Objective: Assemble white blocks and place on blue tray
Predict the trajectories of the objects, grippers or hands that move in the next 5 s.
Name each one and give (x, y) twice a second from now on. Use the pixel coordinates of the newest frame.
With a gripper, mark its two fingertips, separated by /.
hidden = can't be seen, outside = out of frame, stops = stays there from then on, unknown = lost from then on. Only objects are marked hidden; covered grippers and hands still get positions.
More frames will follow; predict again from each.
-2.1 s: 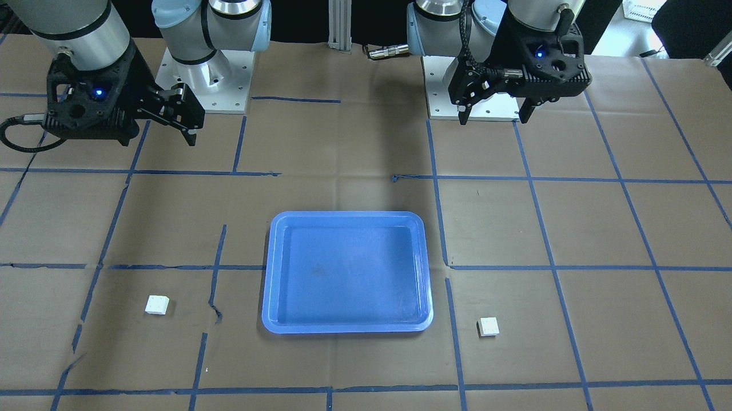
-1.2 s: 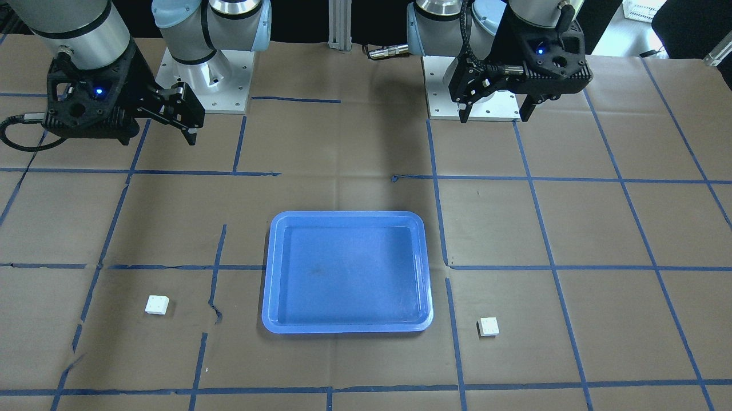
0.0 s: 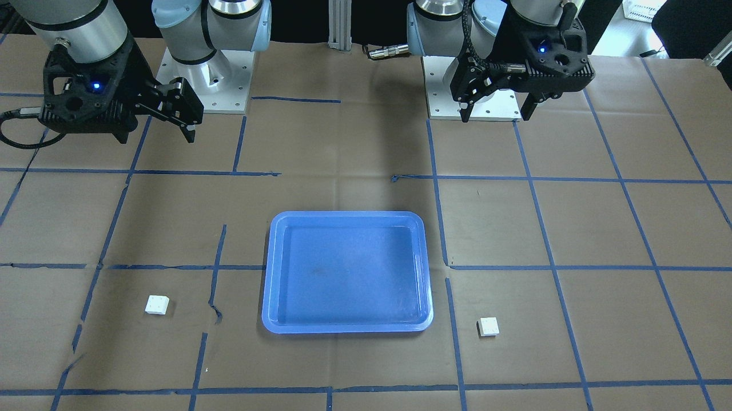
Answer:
white block: (488, 326) (488, 326) (488, 326) (488, 326) (488, 326) (488, 326) (488, 326) hidden hidden (364, 265) (360, 261)
robot's left gripper: (521, 118)/(466, 119) (521, 118)/(466, 119) (532, 156)/(479, 159) (532, 273)/(482, 278) (519, 323)/(475, 326) (509, 330)/(470, 332) (495, 331)/(479, 332) (483, 322)/(465, 319) (405, 293)/(392, 282) (366, 274)/(363, 259) (351, 263)/(351, 249)
robot's right gripper: (191, 139)/(129, 140) (191, 138)/(129, 141) (190, 138)/(128, 142) (187, 135)/(125, 149) (178, 136)/(125, 170) (144, 160)/(113, 209) (106, 204)/(90, 259) (105, 227)/(91, 279) (123, 256)/(108, 304) (143, 277)/(131, 321) (155, 274)/(145, 317)

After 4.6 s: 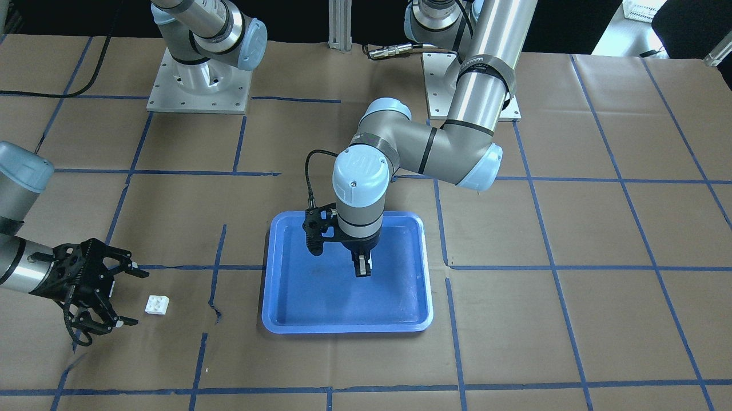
white block: (157, 305) (157, 305) (157, 303) (160, 295) (163, 287) (165, 279) (210, 271) (262, 264) (315, 256) (330, 254) (334, 253)
robot's left gripper: (360, 270)/(358, 255) (351, 262)/(351, 248) (350, 264)/(350, 247) (351, 267)/(352, 229) (383, 216)/(379, 176) (440, 156)/(420, 116) (492, 141)/(446, 115) (515, 137)/(460, 131) stops
robot's right gripper: (147, 277)/(136, 321) (157, 274)/(147, 316) (162, 276)/(154, 314) (161, 290)/(157, 306) (145, 299)/(140, 316) (159, 275)/(156, 293) (246, 256)/(246, 272) (307, 250)/(307, 266) (327, 247)/(326, 262) (335, 246)/(334, 261) (340, 244)/(339, 259)

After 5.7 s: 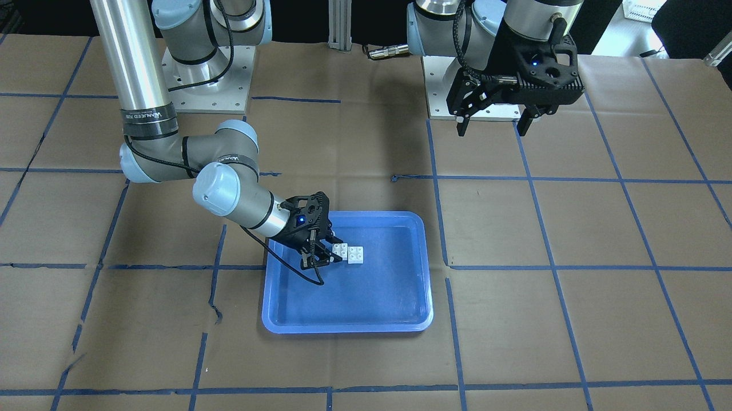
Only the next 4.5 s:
robot's right gripper: (341, 245)/(340, 259) (342, 246)/(340, 260) (342, 246)/(340, 261) (342, 246)/(340, 261) (341, 242)/(339, 264) (339, 239)/(334, 276) (324, 240)/(310, 280) (281, 214)/(247, 247) (230, 190)/(178, 207) (200, 154)/(140, 159)

